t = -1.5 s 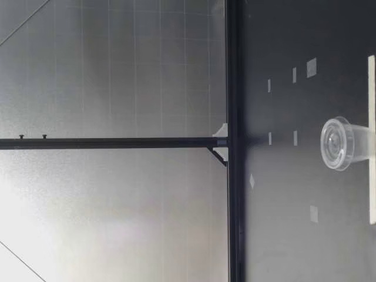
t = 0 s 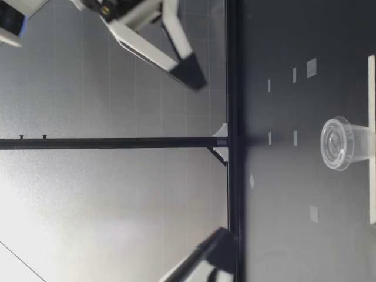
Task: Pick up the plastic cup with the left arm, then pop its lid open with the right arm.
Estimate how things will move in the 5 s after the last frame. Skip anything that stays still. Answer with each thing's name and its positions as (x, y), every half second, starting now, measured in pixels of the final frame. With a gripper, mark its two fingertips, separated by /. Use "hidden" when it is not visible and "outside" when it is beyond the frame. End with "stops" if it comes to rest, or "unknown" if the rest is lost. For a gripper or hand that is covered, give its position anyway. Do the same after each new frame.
clear plastic cup with lid: (345, 143) (345, 143) (345, 143) (345, 143) (345, 143) (345, 143) (343, 140) (344, 134) (346, 132) (338, 135) (239, 148)
left gripper: (223, 229)/(234, 234) (280, 211)/(295, 218) (316, 195)/(337, 199) (337, 180)/(362, 181) (347, 169)/(370, 166) (348, 159)/(372, 155) (349, 150)/(374, 143) (352, 146)/(375, 137) (352, 141)/(374, 134) (343, 141)/(361, 138) (250, 153)/(258, 151)
right gripper: (203, 88)/(199, 88) (245, 99)/(241, 101) (281, 107)/(276, 108) (305, 117)/(300, 118) (317, 123)/(313, 124) (328, 126)/(323, 127) (337, 123)/(332, 125) (347, 117)/(342, 119) (352, 115)/(347, 117) (322, 111)/(317, 113) (216, 95)/(234, 98)

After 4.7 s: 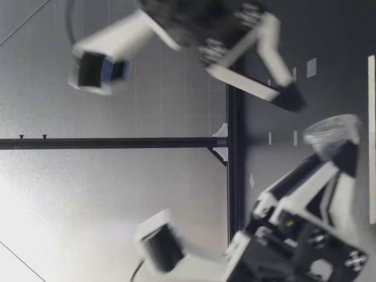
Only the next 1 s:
clear plastic cup with lid: (333, 136) (170, 159) (132, 164)
left gripper: (338, 143)/(354, 142) (186, 161)/(186, 159) (151, 165)/(147, 162)
right gripper: (302, 108)/(297, 109) (160, 91)/(201, 96) (117, 130)/(171, 138)

